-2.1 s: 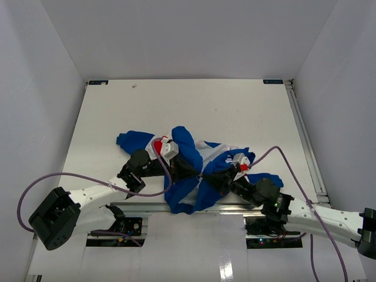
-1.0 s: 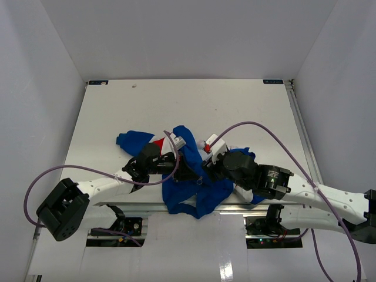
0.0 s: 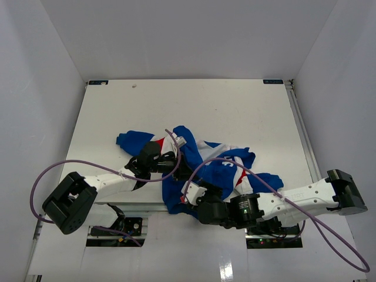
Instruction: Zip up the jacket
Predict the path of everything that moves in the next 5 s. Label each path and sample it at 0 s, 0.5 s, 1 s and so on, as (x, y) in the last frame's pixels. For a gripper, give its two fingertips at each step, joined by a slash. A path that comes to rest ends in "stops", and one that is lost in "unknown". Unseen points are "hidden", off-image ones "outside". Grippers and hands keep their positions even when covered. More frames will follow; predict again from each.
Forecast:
robot's right gripper: (197, 195)/(203, 184) (195, 190)/(200, 182) (196, 187)/(199, 182) (199, 181)/(199, 181) (195, 186)/(200, 180) (193, 188)/(199, 181) (198, 184)/(200, 182) (200, 184)/(201, 183) (199, 184)/(201, 182) (200, 182)/(202, 180) (202, 180)/(202, 180)

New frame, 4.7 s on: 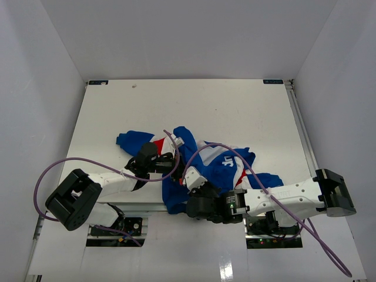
robot's left gripper: (198, 179)/(198, 179) (197, 180)/(197, 180) (197, 180)/(197, 180) (197, 180)/(197, 180) (197, 179)/(197, 179) (198, 172)/(198, 172) (198, 168)/(198, 168) (200, 167)/(200, 167) (199, 164)/(199, 164) (200, 179)/(200, 179) (198, 182)/(198, 182)
robot's right gripper: (201, 181)/(202, 180) (201, 181)/(203, 180) (197, 184)/(203, 179) (197, 183)/(200, 180) (200, 179)/(200, 179) (201, 171)/(201, 171) (201, 164)/(201, 164) (203, 163)/(203, 163) (203, 159)/(203, 159) (206, 150)/(212, 147) (205, 168)/(212, 163)

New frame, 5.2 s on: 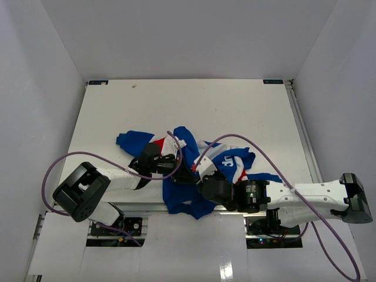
robot's right gripper: (200, 180)/(208, 173) (195, 190)/(204, 184) (195, 192)/(204, 187) (194, 193)/(203, 188) (198, 191)/(203, 188) (201, 189)/(202, 188) (203, 188)/(203, 188) (205, 187)/(205, 187) (206, 181)/(206, 181) (205, 171)/(205, 171) (204, 158)/(204, 158)

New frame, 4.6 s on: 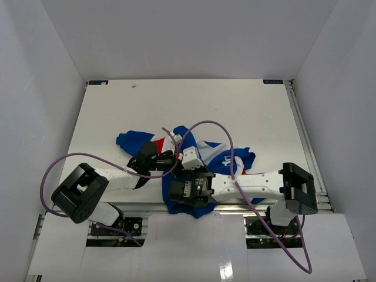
robot's left gripper: (199, 175)/(199, 175) (198, 175)/(198, 175) (190, 171)/(190, 171) (184, 176)/(184, 176) (171, 171)/(180, 173) (176, 164)/(188, 166) (189, 159)/(189, 160) (185, 163)/(185, 163) stops
robot's right gripper: (205, 166)/(205, 166) (204, 153)/(204, 153) (206, 133)/(206, 133) (230, 104)/(230, 104) (202, 136)/(202, 136) (200, 162)/(203, 160) (206, 138)/(213, 137) (198, 143)/(204, 140) (194, 148)/(201, 144) (193, 147)/(194, 146) (196, 146)/(196, 146)

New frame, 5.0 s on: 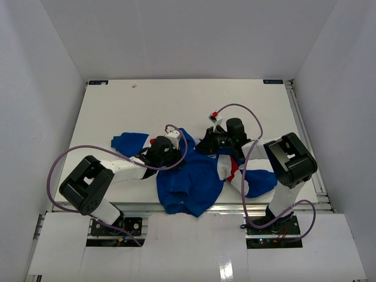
robot's left gripper: (185, 162)/(185, 162) (184, 162)/(184, 162) (184, 162)/(184, 162) (185, 163)/(185, 163) (185, 163)/(185, 163) (184, 162)/(184, 162) (184, 153)/(184, 153) (185, 156)/(185, 156) (177, 170)/(177, 170) (174, 151)/(185, 153) (181, 156)/(191, 160)
robot's right gripper: (195, 147)/(196, 146) (197, 144)/(197, 144) (196, 145)/(198, 144) (192, 146)/(193, 145) (193, 151)/(194, 150) (194, 149)/(194, 149) (195, 138)/(195, 138) (202, 137)/(202, 137) (219, 117)/(219, 117) (203, 141)/(204, 141) (201, 161)/(203, 160)

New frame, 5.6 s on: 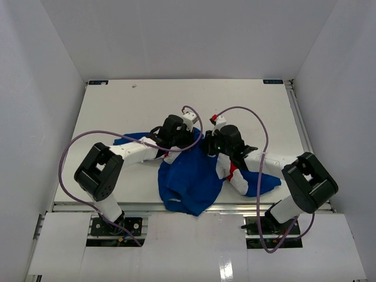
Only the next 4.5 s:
blue, white and red jacket: (196, 169) (190, 171) (189, 172) (190, 172) (190, 172) (190, 172) (190, 172) (190, 172) (192, 172) (193, 172)
robot's left gripper: (195, 143)/(195, 143) (177, 168)/(177, 168) (176, 170)/(176, 170) (177, 169)/(177, 169) (177, 168)/(177, 168) (177, 169)/(177, 169) (177, 169)/(177, 169) (177, 169)/(177, 169) (182, 160)/(182, 160) (182, 163)/(182, 163)
robot's right gripper: (199, 146)/(201, 145) (203, 153)/(206, 152) (187, 164)/(192, 159) (179, 163)/(182, 156) (179, 161)/(179, 159) (179, 163)/(179, 162) (180, 164)/(180, 162) (180, 162)/(180, 161) (188, 151)/(188, 151) (203, 138)/(203, 138)

